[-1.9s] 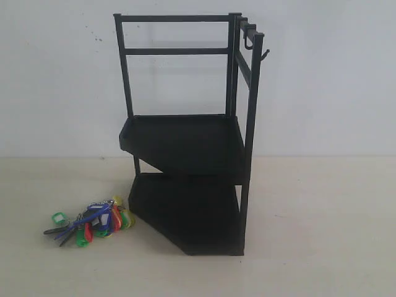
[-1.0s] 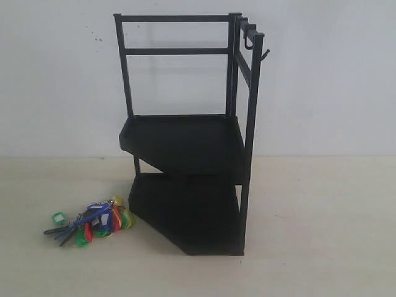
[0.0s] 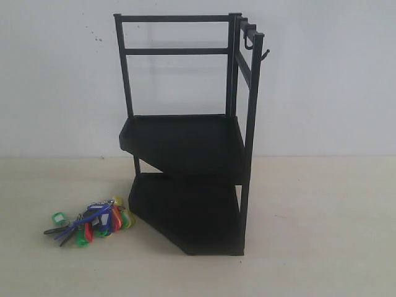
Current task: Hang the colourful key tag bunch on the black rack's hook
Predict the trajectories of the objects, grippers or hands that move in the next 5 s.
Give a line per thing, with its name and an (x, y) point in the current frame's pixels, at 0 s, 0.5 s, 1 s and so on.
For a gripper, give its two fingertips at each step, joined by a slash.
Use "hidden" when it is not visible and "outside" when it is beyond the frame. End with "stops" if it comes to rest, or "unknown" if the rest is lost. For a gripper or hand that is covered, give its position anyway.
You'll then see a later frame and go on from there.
robot's right gripper: outside (337, 3)/(337, 3) (277, 123)/(277, 123) (276, 157)/(277, 157) (285, 156)/(286, 156) (198, 198)/(198, 197) (85, 209)/(119, 204) (79, 198)/(102, 209) (80, 206)/(99, 217) (94, 201)/(110, 215) (86, 199)/(102, 213)

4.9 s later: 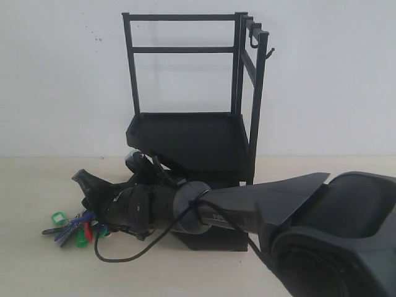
colourful key tag bunch: (91, 222) (87, 223) (84, 224) (78, 227) (75, 231) (52, 222) (83, 225) (136, 232) (157, 229) (206, 214) (294, 175)
robot's right gripper: (88, 199)/(104, 213) (81, 195)/(97, 209) (83, 205)/(98, 218) (89, 212)/(91, 214) (73, 196)/(76, 197) (29, 189)/(33, 187) (42, 199)/(46, 197) (118, 216)/(123, 212) (194, 161)/(199, 157) (227, 141)/(230, 137) (340, 88)/(344, 85)

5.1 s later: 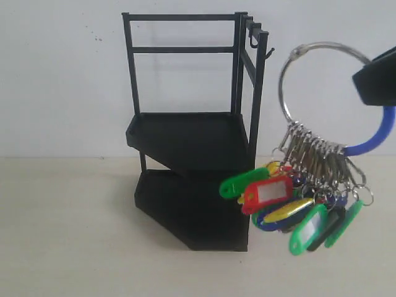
colourful key tag bunch: (312, 166) (377, 105) (387, 31) (368, 56) (322, 70) (281, 89) (266, 105) (266, 116) (262, 120) stops
robot's right gripper: (362, 82)/(366, 79) outside outside outside (323, 21)/(327, 19) (297, 39)/(300, 37) (284, 68)/(287, 66) (263, 80)/(291, 63) (319, 59)/(361, 39) (374, 143)/(375, 142) (355, 195)/(356, 195)

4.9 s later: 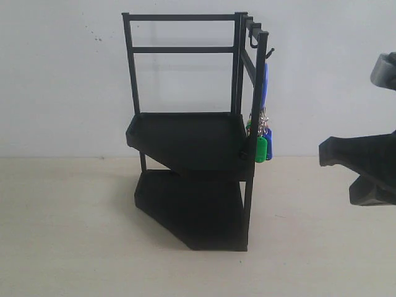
robot's right gripper: (356, 195)/(356, 195) (350, 194)/(350, 195) (380, 217)/(380, 217) outside outside stops

